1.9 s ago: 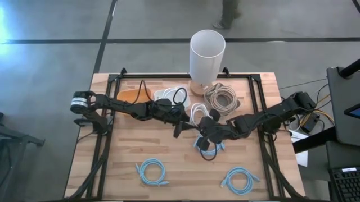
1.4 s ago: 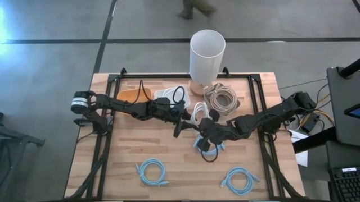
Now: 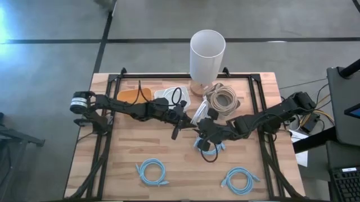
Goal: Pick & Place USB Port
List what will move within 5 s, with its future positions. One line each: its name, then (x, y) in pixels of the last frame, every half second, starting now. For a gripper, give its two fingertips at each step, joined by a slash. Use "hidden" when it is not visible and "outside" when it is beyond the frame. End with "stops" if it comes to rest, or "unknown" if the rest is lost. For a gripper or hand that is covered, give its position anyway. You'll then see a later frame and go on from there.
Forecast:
coiled white cable: (200, 113) (190, 105) (180, 96) (178, 98) (178, 97) (177, 96) (173, 95) stops
robot's left gripper: (197, 124)/(196, 125) (186, 110)/(186, 111) (177, 103)/(177, 103) (175, 105)/(175, 105) (176, 101)/(176, 102) (172, 96)/(172, 97) (160, 88)/(162, 90) (158, 91)/(160, 94) (162, 135)/(160, 140) (157, 153)/(156, 158) (156, 159)/(155, 164)

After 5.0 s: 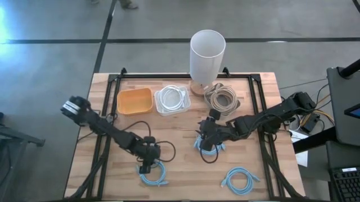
coiled blue cable: (152, 172) (152, 171) (147, 145) (140, 119) (135, 95) (137, 96) stops
robot's left gripper: (156, 159)/(155, 164) (155, 159)/(155, 163) (154, 143)/(154, 145) (138, 97)/(139, 98) (129, 89)/(129, 90) (134, 87)/(135, 89) (130, 86)/(135, 91) (138, 83)/(143, 87) (161, 93)/(163, 98) (165, 95)/(167, 101) (165, 95)/(167, 101)
robot's right gripper: (196, 130)/(198, 124) (199, 131)/(201, 125) (199, 131)/(202, 125) (199, 131)/(201, 125) (199, 131)/(201, 125) (198, 131)/(200, 125) (198, 132)/(200, 126) (199, 137)/(201, 131) (207, 147)/(209, 142) (206, 151)/(208, 146) (202, 155)/(203, 150)

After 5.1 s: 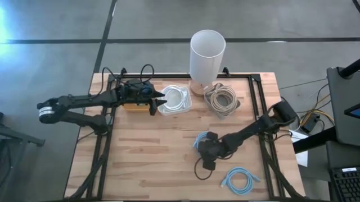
coiled blue cable: (208, 144) (195, 144) (185, 145) (179, 147) (177, 147) (175, 148) (162, 131) (141, 104) (138, 98) stops
robot's left gripper: (165, 95)/(167, 101) (168, 113)/(166, 120) (169, 135)/(165, 143) (171, 147)/(166, 154) (174, 146)/(170, 151) (172, 147)/(170, 148) (168, 142)/(168, 143) (146, 106)/(146, 108) (138, 96)/(138, 98) (141, 94)/(141, 95) (141, 99)/(141, 100)
robot's right gripper: (202, 155)/(203, 150) (196, 154)/(196, 153) (185, 158)/(184, 157) (182, 159)/(181, 158) (181, 159)/(180, 157) (181, 157)/(180, 154) (181, 150)/(181, 144) (188, 148)/(187, 141) (187, 145)/(186, 139) stops

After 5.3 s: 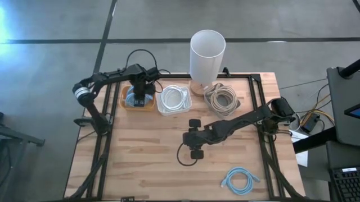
coiled blue cable: (240, 181) (240, 181) (240, 181) (240, 181) (239, 181) (238, 182) (230, 176) (206, 152) (193, 126) (192, 119) (191, 118)
robot's left gripper: (140, 97)/(140, 99) (133, 86)/(133, 89) (139, 91)/(140, 94) (159, 108)/(159, 110) (164, 114)/(164, 117) (165, 114)/(165, 116) (165, 115)/(165, 118) (170, 113)/(170, 115) (176, 115)/(175, 121) (182, 116)/(182, 123) (185, 116)/(185, 122)
robot's right gripper: (187, 144)/(186, 137) (187, 143)/(186, 137) (195, 144)/(196, 139) (219, 163)/(219, 157) (240, 173)/(240, 167) (236, 174)/(236, 168) (231, 169)/(231, 166) (206, 139)/(206, 138) (199, 118)/(200, 117) (201, 111)/(202, 110) (199, 111)/(201, 110)

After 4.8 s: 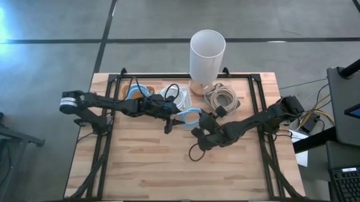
coiled blue cable: (192, 118) (190, 117) (185, 119) (170, 112) (153, 104) (138, 97) stops
robot's left gripper: (185, 115)/(185, 122) (185, 118)/(185, 120) (182, 120)/(183, 121) (164, 118)/(165, 119) (137, 97)/(138, 99) (137, 94)/(138, 95) (136, 95)/(136, 96) (134, 89)/(135, 92) (126, 82)/(128, 85) (138, 84)/(139, 86) (149, 102)/(149, 104)
robot's right gripper: (200, 111)/(201, 110) (198, 114)/(200, 112) (195, 122)/(199, 117) (195, 129)/(198, 124) (195, 129)/(198, 124) (196, 129)/(199, 124) (196, 129)/(200, 124) (198, 129)/(200, 124) (197, 129)/(200, 124) (208, 116)/(211, 112) (208, 112)/(209, 110)

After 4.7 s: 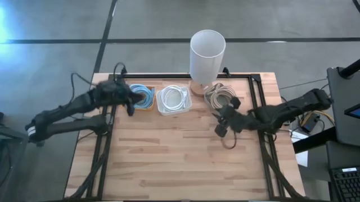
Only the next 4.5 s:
robot's left gripper: (142, 94)/(143, 97) (147, 103)/(148, 106) (140, 103)/(141, 106) (141, 106)/(142, 108) stops
robot's right gripper: (213, 113)/(215, 110) (214, 108)/(215, 106) (225, 110)/(225, 109) (226, 114)/(226, 113) stops

